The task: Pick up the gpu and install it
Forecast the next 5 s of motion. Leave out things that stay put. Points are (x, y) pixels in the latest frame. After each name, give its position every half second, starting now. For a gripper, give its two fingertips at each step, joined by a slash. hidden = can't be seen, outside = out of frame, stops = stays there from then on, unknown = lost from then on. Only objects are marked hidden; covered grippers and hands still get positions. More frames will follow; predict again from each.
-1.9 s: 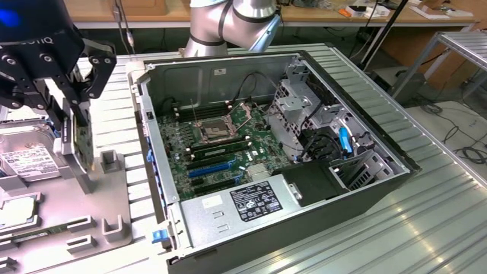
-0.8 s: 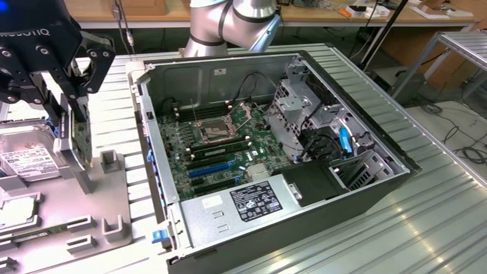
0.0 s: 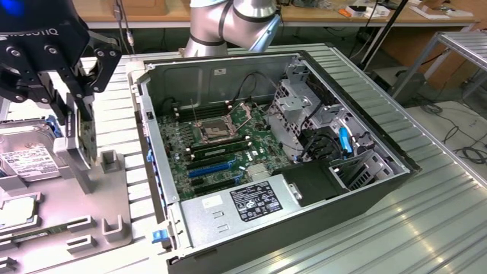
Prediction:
graphics card: (79, 129) (83, 128) (87, 128) (91, 128) (95, 127) (98, 127) (101, 127) (104, 126) (107, 126) (110, 124) (113, 123)
gripper: (85, 116)/(68, 118) (89, 115)/(73, 118) (93, 115)/(77, 117) (96, 114)/(80, 117) (100, 114)/(84, 116) (103, 113)/(87, 116) (107, 113)/(91, 115) (111, 112)/(95, 114) (113, 112)/(98, 114) (116, 111)/(100, 114) (119, 111)/(103, 113)

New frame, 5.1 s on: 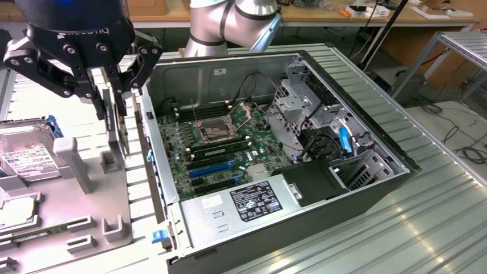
graphics card: (114, 123) (117, 123) (120, 122) (124, 121) (129, 119) (131, 118) (134, 117) (138, 116) (142, 116) (145, 115) (149, 115)
gripper: (120, 111)/(105, 113) (123, 110)/(108, 113) (127, 110)/(112, 112) (131, 109)/(116, 112) (134, 109)/(119, 111) (137, 108)/(122, 111) (140, 108)/(126, 110) (144, 107)/(129, 110) (147, 107)/(133, 109) (151, 106)/(137, 108) (154, 106)/(140, 108)

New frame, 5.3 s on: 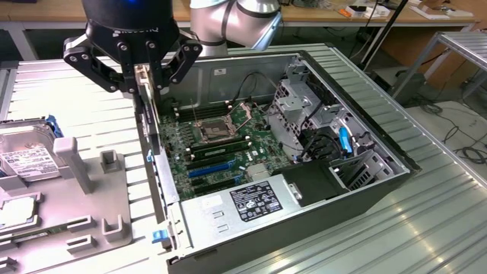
graphics card: (151, 114) (157, 113) (163, 113) (169, 112) (175, 111) (180, 110) (184, 109) (189, 108) (193, 107) (196, 107) (200, 106)
gripper: (156, 105)/(142, 108) (163, 105)/(150, 107) (170, 103)/(157, 106) (175, 103)/(162, 105) (180, 102)/(167, 104) (184, 101)/(171, 104) (189, 101)/(176, 103) (193, 100)/(180, 102) (197, 100)/(185, 102) (200, 99)/(188, 101) (204, 99)/(192, 101)

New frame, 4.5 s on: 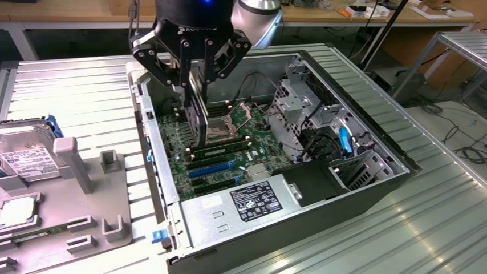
graphics card: (196, 107) (200, 106) (205, 105) (210, 104) (217, 103) (224, 102) (231, 101) (238, 99) (244, 98) (248, 98) (250, 97)
gripper: (200, 99)/(188, 101) (204, 99)/(192, 101) (207, 98)/(195, 100) (214, 97)/(202, 99) (220, 96)/(208, 98) (226, 95)/(215, 97) (234, 94)/(223, 96) (239, 94)/(229, 95) (247, 92)/(237, 94) (253, 92)/(242, 93) (253, 92)/(242, 93)

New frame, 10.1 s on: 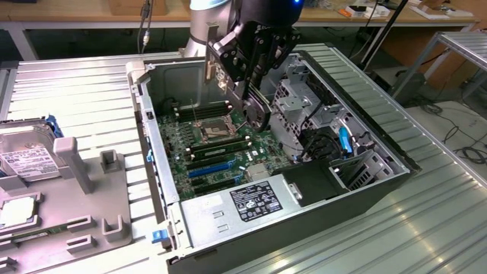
graphics card: (243, 95) (242, 95) (241, 94) (239, 94) (238, 93) (237, 92) (235, 92) (234, 91) (232, 90) stops

